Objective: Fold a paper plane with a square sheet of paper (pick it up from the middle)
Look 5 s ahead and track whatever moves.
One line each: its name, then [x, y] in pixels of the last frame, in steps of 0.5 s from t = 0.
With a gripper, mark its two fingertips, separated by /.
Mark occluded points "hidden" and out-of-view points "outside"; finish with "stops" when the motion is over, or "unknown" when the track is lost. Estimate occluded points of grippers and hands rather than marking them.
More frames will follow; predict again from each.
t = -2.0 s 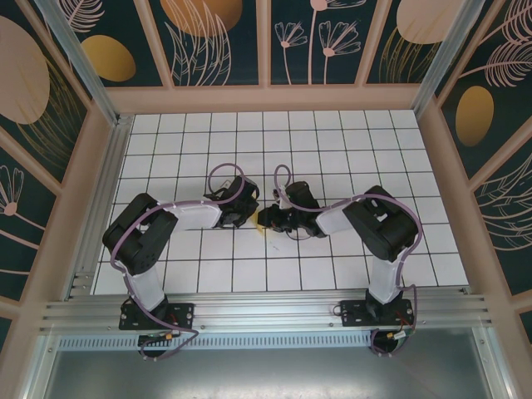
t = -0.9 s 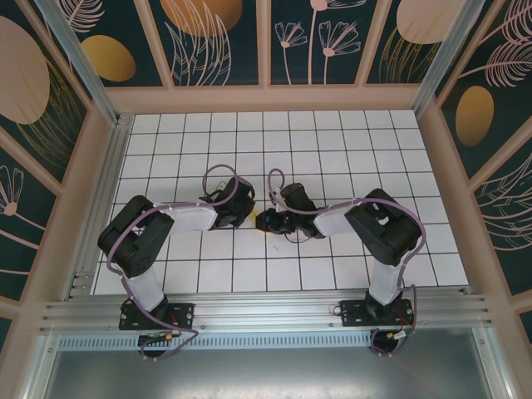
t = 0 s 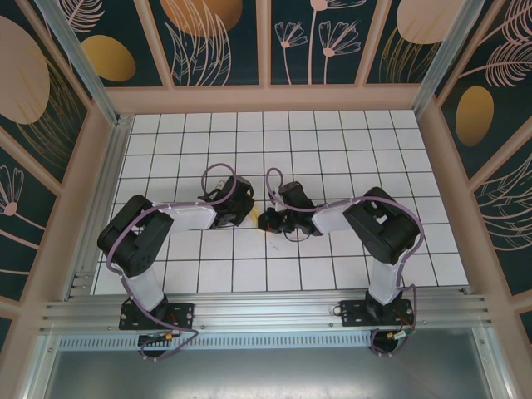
yellow folded paper: [251, 204] [251, 202] [252, 202] [254, 200] [257, 199] [265, 195] [264, 194] [264, 193] [261, 196] [256, 199] [257, 200]
robot's left gripper: [247, 205]/[247, 205] [238, 199]/[248, 187] [233, 203]/[241, 197] [243, 202]/[249, 198] [248, 202]/[253, 200] [249, 201]/[253, 199] [249, 201]/[254, 199] [249, 201]/[254, 199] [244, 203]/[250, 200] [244, 202]/[249, 199] [249, 197]/[249, 197]
robot's right gripper: [258, 225]/[258, 225] [259, 221]/[259, 221] [261, 221]/[261, 221] [261, 220]/[262, 220] [261, 219]/[261, 219] [262, 216]/[266, 220] [272, 190]/[276, 192] [272, 191]/[274, 191] [268, 193]/[271, 194] [264, 196]/[267, 197] [264, 190]/[268, 192]

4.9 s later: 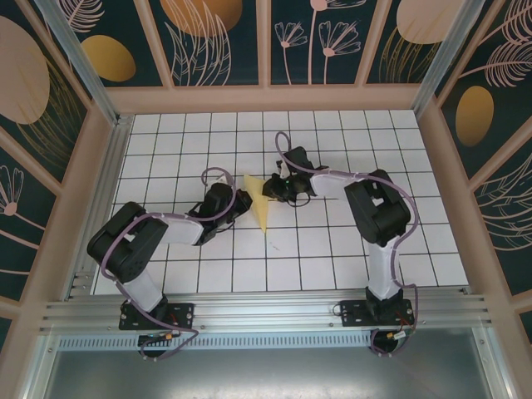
yellow folded paper: [258, 198] [256, 209] [255, 213] [254, 212] [254, 211] [254, 211] [256, 209] [262, 209] [266, 213] stops
robot's left gripper: [249, 197]/[249, 197] [248, 210]/[248, 210] [245, 209]/[245, 209] [242, 209]/[249, 208] [240, 220]/[249, 217] [243, 225]/[250, 222] [248, 226]/[248, 226] [250, 227]/[250, 227] [252, 227]/[252, 227] [253, 225]/[253, 225] [251, 223]/[251, 223]
robot's right gripper: [264, 194]/[267, 196] [270, 197]/[273, 198] [260, 217]/[262, 217] [258, 218]/[259, 218] [257, 217]/[258, 217] [257, 217]/[258, 217] [260, 212]/[261, 213] [267, 199]/[270, 200] [262, 203]/[269, 209] [259, 200]/[269, 213] [260, 205]/[268, 215]

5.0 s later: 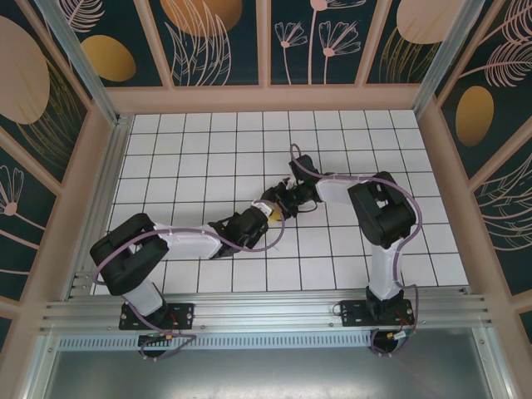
robot's left gripper: [251, 223]/[251, 223] [253, 222]/[253, 222] [251, 221]/[253, 223] [247, 225]/[253, 229] [243, 221]/[260, 227] [240, 221]/[255, 219] [240, 232]/[250, 232] [251, 222]/[256, 224] stops

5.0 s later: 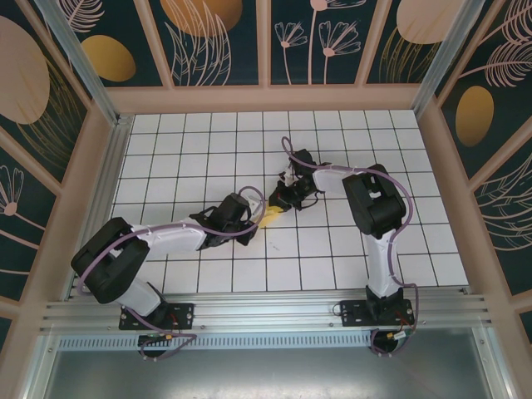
yellow folded paper: [269, 216] [271, 213] [272, 211] [269, 214] [266, 215] [267, 215] [265, 213] [269, 214] [274, 215] [276, 213] [278, 211]
robot's left gripper: [249, 226]/[253, 228] [251, 227]/[251, 227] [253, 229]/[253, 229] [252, 231]/[253, 232] [253, 231]/[253, 231] [252, 231]/[252, 231] [253, 231]/[253, 231] [253, 231]/[253, 231] [251, 230]/[255, 233] [243, 220]/[260, 225] [254, 227]/[266, 226]
robot's right gripper: [269, 209]/[269, 209] [265, 202]/[271, 207] [270, 201]/[279, 210] [260, 204]/[271, 215] [257, 207]/[266, 215] [260, 208]/[268, 214] [253, 205]/[264, 214] [257, 210]/[262, 214] [262, 211]/[262, 211] [269, 214]/[269, 214] [272, 206]/[272, 206]

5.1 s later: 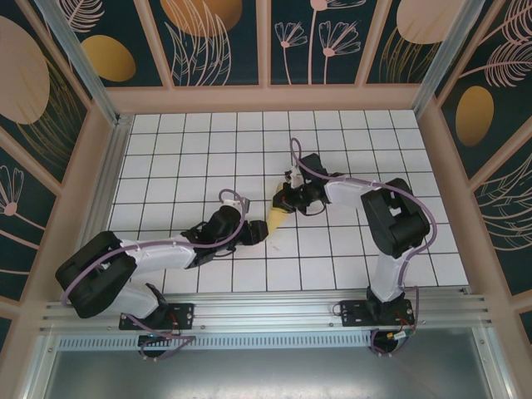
yellow folded paper: [278, 211] [281, 215] [279, 217] [282, 220] [286, 221] [288, 220] [290, 220] [292, 219] [293, 218] stops
robot's left gripper: [255, 228]/[266, 227] [261, 223]/[266, 221] [266, 222]/[269, 220] [269, 225]/[275, 223] [270, 228]/[277, 227] [273, 233]/[280, 233] [276, 234]/[279, 235] [273, 239]/[280, 240] [273, 240]/[277, 241] [272, 240]/[279, 242] [277, 243]/[283, 244]
robot's right gripper: [272, 207]/[272, 207] [277, 212]/[277, 212] [279, 217]/[279, 217] [281, 216]/[281, 216] [283, 218]/[283, 218] [284, 219]/[284, 219] [285, 217]/[285, 217] [287, 217]/[287, 217] [286, 216]/[286, 216] stops

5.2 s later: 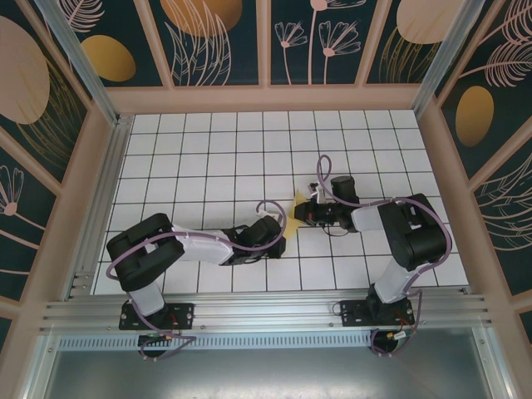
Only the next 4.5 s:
robot's left gripper: [279, 243]/[283, 244] [276, 243]/[279, 244] [277, 236]/[284, 238] [277, 240]/[278, 240] [273, 240]/[275, 241] [274, 237]/[276, 238] [274, 237]/[276, 238] [272, 237]/[278, 240] [270, 219]/[279, 221] [282, 228]/[287, 228]
robot's right gripper: [290, 215]/[290, 215] [291, 215]/[291, 215] [291, 213]/[291, 213] [291, 214]/[291, 214] [294, 218]/[294, 218] [296, 218]/[297, 218] [299, 225]/[300, 225] [303, 224]/[304, 224] stops

